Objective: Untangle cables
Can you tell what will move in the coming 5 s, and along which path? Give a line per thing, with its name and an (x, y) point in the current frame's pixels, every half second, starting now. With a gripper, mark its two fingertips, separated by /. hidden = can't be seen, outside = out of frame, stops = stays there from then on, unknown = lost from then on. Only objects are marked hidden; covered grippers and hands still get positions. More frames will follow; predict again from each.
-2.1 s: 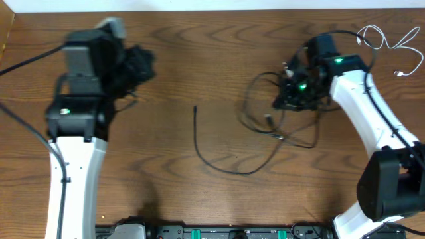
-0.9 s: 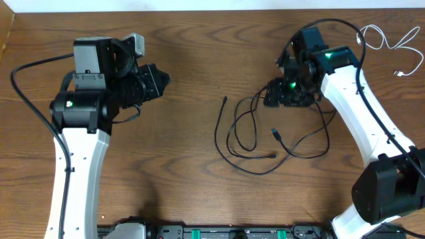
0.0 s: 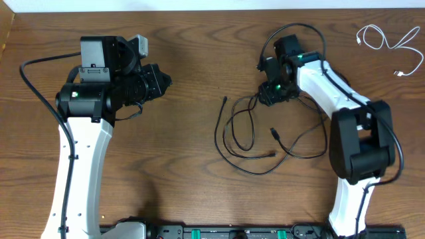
long black cable: (274, 132) (267, 124) (261, 116) (259, 110) (276, 110) (276, 111) (275, 111) (275, 112) (272, 112) (225, 107) (200, 104)
short black cable: (266, 127) (266, 120) (267, 114) (268, 108) (272, 106) (271, 107) (271, 108) (270, 110) (268, 110) (214, 107) (186, 106)
robot's left gripper: (168, 79)/(169, 79) (168, 79)/(169, 79) (168, 79)/(169, 79) (170, 78)/(171, 78) (196, 77)/(206, 79) (230, 76)/(247, 87) (236, 50)/(254, 60) (241, 43)/(252, 48) (230, 34)/(231, 34) outside outside
robot's right gripper: (261, 100)/(273, 95) (267, 103)/(267, 103) (267, 49)/(267, 49) (295, 30)/(295, 30) (300, 35)/(300, 35) (300, 37)/(300, 37) (300, 39)/(300, 39) (297, 40)/(297, 40) (299, 49)/(300, 49) (278, 67)/(301, 65) (238, 68)/(258, 65)

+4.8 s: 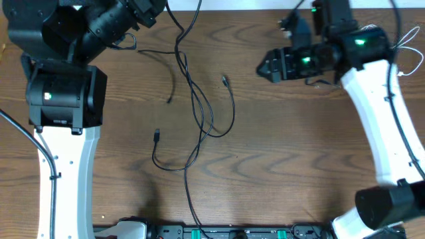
long black cable: (197, 104) (205, 104) (209, 104) (216, 106) (226, 123) (240, 120) (253, 116) (231, 119) (197, 119) (183, 121) (183, 118)
short black cable: (182, 106) (191, 106) (194, 106) (197, 111) (208, 114) (238, 104) (299, 88) (343, 76) (362, 75) (385, 96) (394, 119)
robot's left gripper: outside outside outside outside (189, 43)/(190, 42) (163, 83)/(165, 82) (163, 93)/(164, 93) (125, 89)/(126, 88) (84, 97)/(85, 97) (52, 115)/(52, 114) (79, 98)/(80, 97)
robot's right gripper: (255, 71)/(276, 68) (222, 61)/(240, 59) (199, 60)/(217, 61) (209, 76)/(209, 76) (230, 78)/(230, 78) (246, 67)/(246, 67) (336, 32)/(336, 32) (413, 43)/(413, 43) (406, 51)/(406, 51) outside outside

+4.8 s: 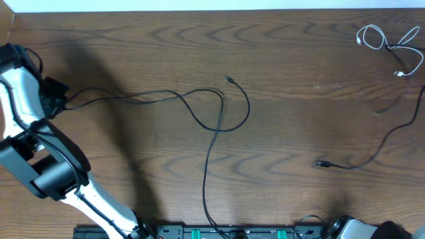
long black cable: (181, 119) (186, 116) (189, 116) stops
short black cable: (392, 126) (397, 108) (407, 100) (408, 116) (413, 132) stops
robot's left gripper: (63, 108)/(63, 107) (86, 76)/(87, 75) (91, 51)/(92, 50) (108, 50)/(109, 50) (109, 52)/(110, 51) (110, 57)/(111, 56) stops
robot's right gripper: outside outside outside outside outside outside (415, 112)/outside (407, 120)/outside (416, 122)/outside (413, 123)/outside outside

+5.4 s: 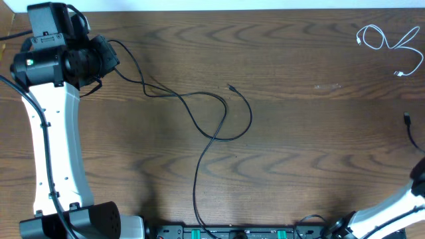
long black cable: (193, 117) (194, 117) (202, 120) (215, 125) (225, 129) (233, 132) stops
robot's left gripper: (110, 59)/(112, 59) (117, 58)/(118, 57) (178, 75)/(180, 75) (219, 117)/(242, 119) (244, 114)/(269, 117) (281, 120)/(307, 126) (233, 109)/(262, 111) (142, 87)/(172, 75) (75, 101)/(98, 78) (64, 106)/(85, 82) (64, 106)/(85, 82)
robot's right gripper: outside outside (424, 35)/outside (398, 42)/(424, 64) (363, 44)/(389, 62) (370, 44)/(397, 63) (356, 47)/(383, 63) (272, 71)/(298, 75) (210, 122)/(238, 117) (191, 173)/(209, 166) (187, 185)/(203, 177)

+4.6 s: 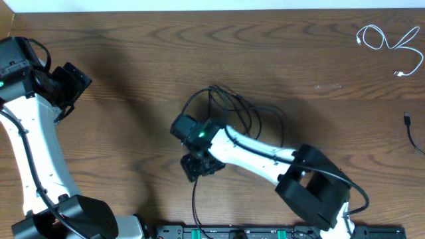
long black cable: (236, 134) (236, 134) (235, 133) (239, 116) (242, 117) (242, 119) (237, 125) (232, 134) stops
robot's right gripper: (190, 178)/(207, 170) (186, 187)/(202, 179) (194, 184)/(196, 183) (212, 148)/(212, 148) (245, 84)/(245, 84) (238, 63)/(267, 51) (238, 90)/(258, 74) (235, 108)/(253, 91) (237, 112)/(257, 99) (229, 98)/(255, 86) (223, 104)/(250, 93)

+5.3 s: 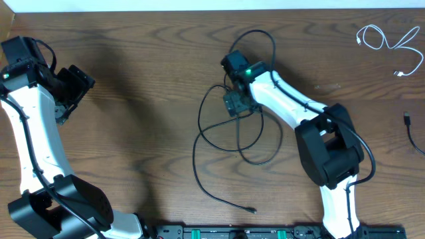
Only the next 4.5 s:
long black cable: (234, 135) (234, 135) (234, 139) (257, 117) (308, 88) (361, 96) (397, 103) (371, 104) (363, 105) (371, 106)
robot's right gripper: (236, 109)/(263, 99) (240, 118)/(263, 116) (250, 118)/(250, 118) (265, 86)/(265, 86) (402, 47)/(402, 47) outside outside (370, 82)/(396, 93) (358, 91)/(390, 106) (380, 74)/(417, 91)

